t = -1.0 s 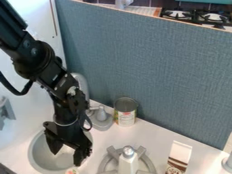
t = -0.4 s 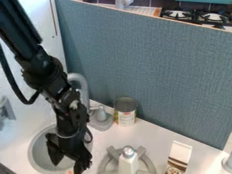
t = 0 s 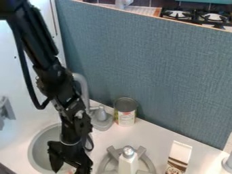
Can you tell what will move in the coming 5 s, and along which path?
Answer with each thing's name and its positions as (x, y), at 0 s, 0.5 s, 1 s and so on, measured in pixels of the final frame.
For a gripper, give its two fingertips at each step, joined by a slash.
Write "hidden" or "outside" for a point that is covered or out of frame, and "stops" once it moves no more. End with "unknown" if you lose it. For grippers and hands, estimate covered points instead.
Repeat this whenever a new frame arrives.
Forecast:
small white item with colorful label: (72, 172) (72, 172) (72, 173) (85, 170) hidden hidden hidden hidden hidden hidden hidden
black robot gripper: (56, 172)/(78, 173) (59, 173)/(77, 173) (63, 173)/(76, 173) (79, 173)/(92, 173) outside outside outside outside outside outside outside

